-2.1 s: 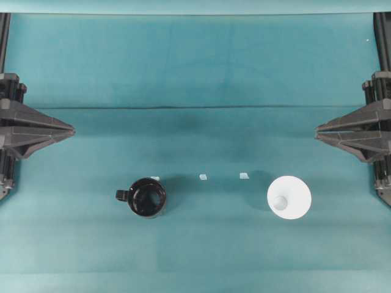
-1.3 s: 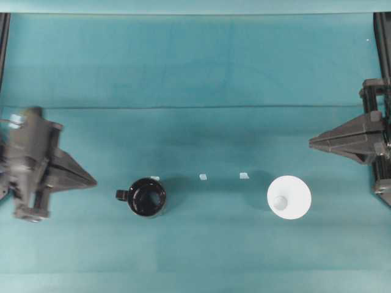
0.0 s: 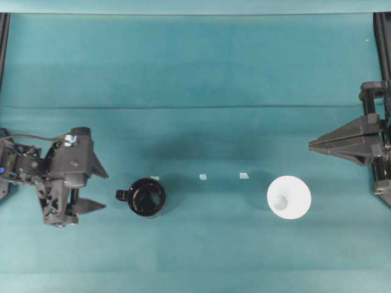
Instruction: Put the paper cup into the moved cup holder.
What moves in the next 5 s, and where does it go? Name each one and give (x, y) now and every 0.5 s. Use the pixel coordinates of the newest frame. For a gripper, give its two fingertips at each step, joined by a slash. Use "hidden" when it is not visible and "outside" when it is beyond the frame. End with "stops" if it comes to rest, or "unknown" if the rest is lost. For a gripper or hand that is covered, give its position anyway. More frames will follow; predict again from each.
black cup holder with handle: (145, 198) (145, 198) (145, 198) (145, 198) (145, 198) (161, 189) (178, 180) (196, 171) (213, 167) (213, 166) (204, 170)
robot's left gripper: (109, 172)/(106, 211) (123, 176)/(120, 213) (126, 177)/(123, 214) (127, 178)/(124, 215) (127, 186)/(125, 206) (128, 192)/(127, 201) (149, 186)/(148, 196) (180, 162)/(180, 172) (202, 156)/(202, 166) (195, 163)/(195, 173) (185, 170)/(185, 179)

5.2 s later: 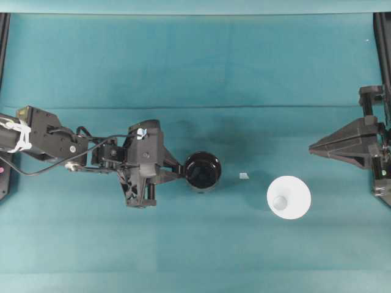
white paper cup: (289, 197) (289, 197) (289, 197) (289, 197) (289, 197) (289, 197) (288, 192) (276, 179) (248, 167) (214, 161) (205, 163)
robot's left gripper: (183, 168)/(183, 177) (183, 162)/(183, 181) (181, 154)/(181, 190) (164, 154)/(163, 191) (150, 159)/(147, 197) (142, 158)/(140, 196) stops
robot's right gripper: (314, 146)/(314, 145) (313, 148)/(312, 147) (310, 153)/(309, 152) (305, 169)/(308, 158) (289, 188)/(302, 153) (283, 194)/(297, 159) (288, 181)/(292, 172) (288, 173)/(288, 173) (253, 149)/(253, 149) (223, 143)/(223, 143) (215, 145)/(215, 145)

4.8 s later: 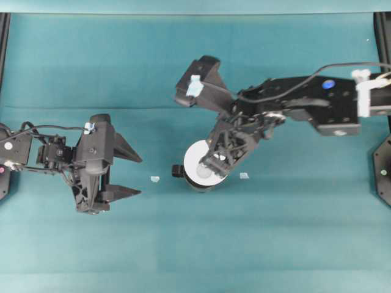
white paper cup: (206, 162) (203, 164) (200, 164) (202, 167) (203, 169) stops
robot's right gripper: (217, 146)/(217, 146) (213, 146)/(213, 146) (211, 147)/(211, 147) (210, 149)/(212, 146) (201, 163)/(221, 132) (202, 162)/(221, 132) (216, 163)/(233, 130) (238, 166)/(250, 131) (253, 165)/(262, 127) (264, 166)/(271, 127) (265, 166)/(271, 127)

